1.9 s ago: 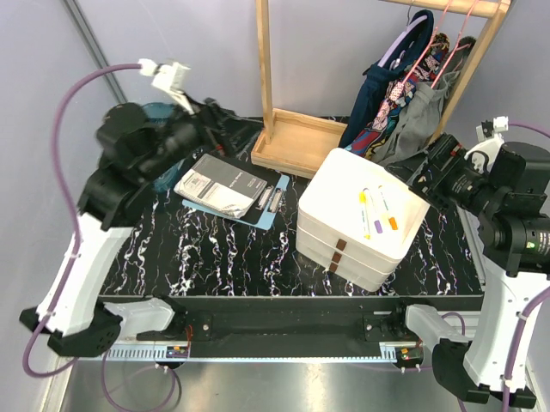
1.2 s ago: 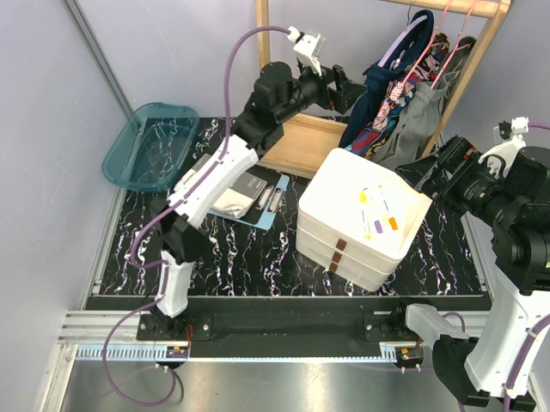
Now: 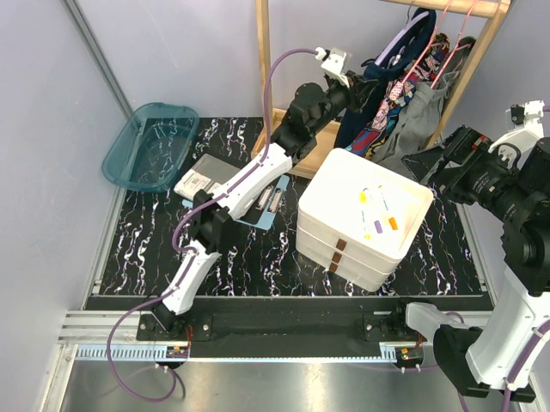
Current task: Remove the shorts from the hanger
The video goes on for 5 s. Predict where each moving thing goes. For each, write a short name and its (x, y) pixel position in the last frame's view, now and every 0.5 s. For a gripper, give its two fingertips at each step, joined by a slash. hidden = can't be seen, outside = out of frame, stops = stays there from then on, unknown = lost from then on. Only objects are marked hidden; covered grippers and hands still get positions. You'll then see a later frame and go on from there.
navy blue shorts: (378, 82) (351, 88) (309, 103) (252, 136) (240, 182) (245, 207) (243, 205) (239, 199) (231, 200) (224, 210) (227, 217)
lilac wavy hanger: (401, 40) (363, 31) (312, 35) (256, 62) (254, 105) (268, 135) (266, 135) (265, 129) (262, 125) (254, 112) (237, 99)
robot's left gripper: (370, 77)/(373, 78) (334, 58)/(337, 59) (270, 47)/(273, 47) (221, 92)/(224, 92) (223, 147)/(226, 147) (229, 164)/(231, 164) (210, 179)/(218, 180) (206, 202)/(207, 202) (161, 208)/(161, 208) (149, 217)/(149, 217) (146, 229)/(146, 229)
robot's right gripper: (404, 157)/(433, 170) (400, 162)/(428, 177) (391, 156)/(418, 170) (306, 137)/(334, 139) (264, 103)/(286, 102) (251, 111)/(257, 110) (258, 108)/(258, 108) (262, 103)/(262, 103) (269, 96)/(269, 96) (270, 95)/(270, 95) (287, 73)/(287, 73)

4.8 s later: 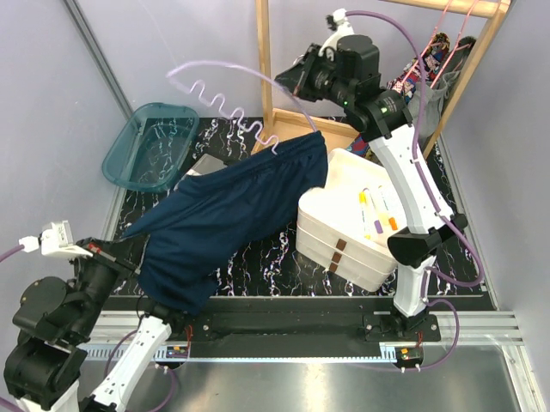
navy blue shorts: (222, 218) (232, 216) (218, 231) (215, 238) (225, 245) (230, 245) (234, 241) (242, 233) (223, 186) (188, 114) (148, 104)
lilac wavy hanger: (249, 100) (224, 98) (187, 117) (217, 115) (241, 121) (256, 148) (273, 161) (278, 163) (282, 148) (308, 139) (329, 117)
robot's left gripper: (144, 231)/(144, 231) (175, 203)/(175, 203) (191, 185)/(191, 185) (208, 170)/(208, 170) (219, 214)/(237, 209) (204, 259)/(225, 238) (215, 255)/(224, 247) (222, 230)/(222, 230) (217, 153)/(217, 153) (166, 65)/(166, 65) (126, 52)/(126, 52)
robot's right gripper: (281, 81)/(281, 81) (248, 72)/(248, 72) (188, 81)/(188, 81) (249, 71)/(249, 71) (276, 71)/(276, 71) (274, 109)/(274, 109) (298, 115)/(298, 115) (301, 118)/(301, 118) (308, 101)/(308, 101) (340, 92)/(340, 92) (351, 67)/(351, 67)

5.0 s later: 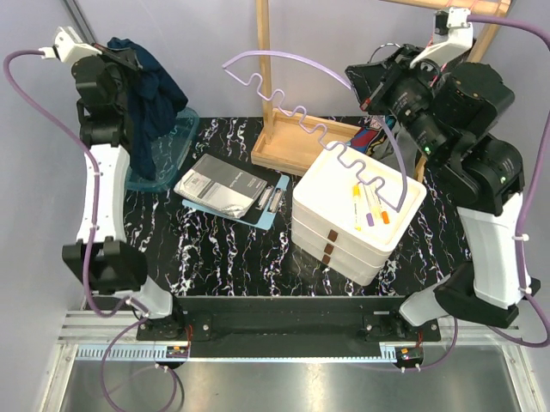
navy blue shorts: (148, 103) (152, 118) (157, 142) stops
lilac wavy hanger: (328, 118) (339, 105) (330, 113) (311, 152) (308, 179) (325, 197) (316, 194) (308, 178) (274, 114) (276, 61) (285, 35)
robot's left gripper: (129, 50)/(129, 50) (128, 73)/(128, 73) (122, 107)/(135, 81) (150, 110)/(176, 103) (172, 127)/(195, 149) (223, 167)/(231, 174) (241, 190)/(242, 203) (246, 191)/(247, 192) (219, 158)/(221, 159) (247, 81)/(250, 81) (254, 50)/(255, 50)
robot's right gripper: (351, 69)/(351, 69) (354, 57)/(354, 57) (343, 63)/(343, 63) (315, 112)/(315, 112) (301, 135)/(301, 135) (320, 152)/(320, 152) (314, 151)/(314, 151) (307, 141)/(321, 136) (377, 113)/(411, 121) (390, 115)/(426, 122) (422, 116)/(463, 125)

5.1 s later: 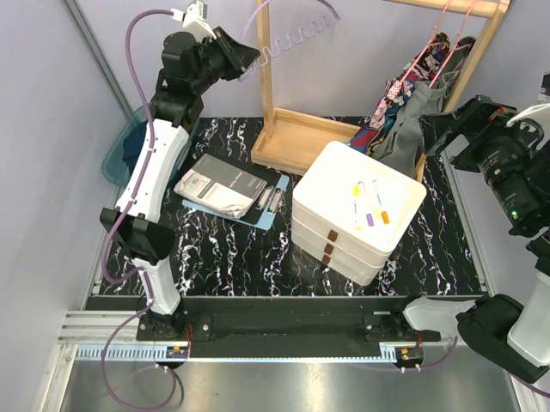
lilac wavy hanger: (287, 28) (283, 40) (289, 36) (284, 37) (293, 33) (276, 36) (291, 35) (281, 36) stops
colourful comic-print shorts: (396, 103) (396, 103) (396, 103) (396, 103) (396, 103) (394, 103) (380, 104) (369, 102) (336, 110) (300, 130) (277, 154)
pink wire hanger: (425, 53) (425, 53) (425, 53) (425, 53) (425, 53) (423, 53) (410, 51) (393, 44) (358, 40) (314, 46) (288, 65)
robot's left gripper: (255, 52)/(257, 52) (247, 67)/(264, 62) (246, 75)/(274, 72) (205, 116)/(235, 117) (200, 150)/(227, 153) (197, 153)/(226, 161) (196, 153)/(225, 161) (195, 150)/(226, 158) (200, 149)/(230, 157) (211, 126)/(240, 136) (247, 125)/(277, 136)
robot's right gripper: (421, 115)/(462, 124) (398, 112)/(440, 119) (378, 117)/(418, 125) (363, 98)/(399, 112) (383, 67)/(410, 81) (392, 60)/(417, 74) (390, 59)/(396, 63) (376, 55)/(376, 55) (342, 41)/(342, 41) (294, 50)/(294, 50) (269, 77)/(269, 77)

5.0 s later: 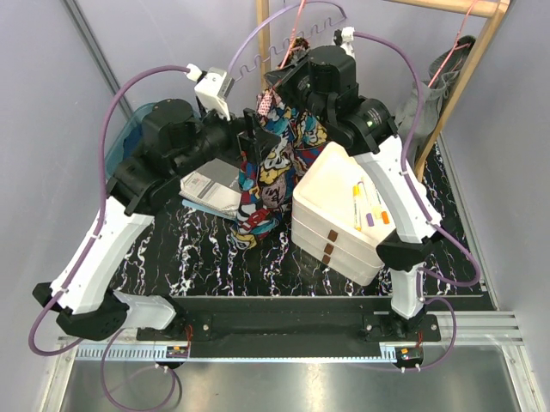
colourful comic-print shorts: (278, 153) (268, 167) (250, 179) (237, 200) (235, 202) (233, 201) (228, 199) (231, 200) (214, 216) (179, 151) (157, 116)
pink wire hanger: (289, 64) (276, 79) (245, 98) (245, 125) (253, 126) (257, 125) (260, 119) (255, 103) (228, 133) (298, 139) (327, 135)
robot's left gripper: (247, 125)/(277, 136) (250, 129)/(250, 129) (215, 148)/(215, 148) (210, 181)/(210, 181) (207, 187)/(207, 187) (185, 207)/(201, 209) (161, 206)/(161, 206) (148, 212)/(148, 212) (186, 149)/(186, 149) (119, 31)/(119, 31) outside
robot's right gripper: (269, 77)/(269, 77) (258, 88)/(258, 88) (235, 101)/(264, 101) (224, 102)/(248, 89) (222, 106)/(224, 105) (235, 94)/(235, 93) (245, 86)/(245, 86) (275, 64)/(275, 64) (215, 93)/(216, 93) (335, 89)/(335, 89) (346, 90)/(346, 90)

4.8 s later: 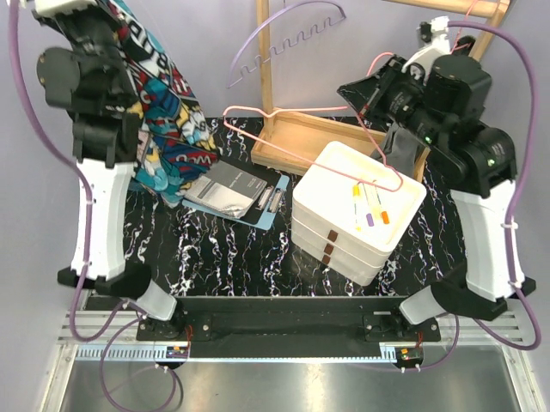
colourful comic-print shorts: (163, 116) (144, 117) (136, 126) (147, 146) (151, 154) (151, 154) (150, 153) (146, 151) stops
pink wire hanger: (327, 137) (328, 131) (329, 126) (324, 133) (317, 139) (302, 151) (288, 168) (278, 179) (272, 180) (269, 177) (277, 128)
robot's left gripper: outside outside (97, 39)/(97, 39) (118, 95)/(118, 95) (118, 136)/(136, 111) (166, 129)/(189, 109) (166, 117)/(188, 118) (197, 164)/(214, 171) (211, 200)/(220, 204) (198, 196)/(207, 198) (207, 144)/(216, 143)
robot's right gripper: (344, 91)/(344, 91) (352, 82)/(352, 82) (342, 86)/(343, 86) (334, 93)/(334, 93) (322, 100)/(322, 100) (304, 107)/(304, 107) (283, 121)/(283, 121) (263, 136)/(263, 136) (253, 133)/(253, 133) (252, 124)/(288, 116) (334, 109)/(375, 111)

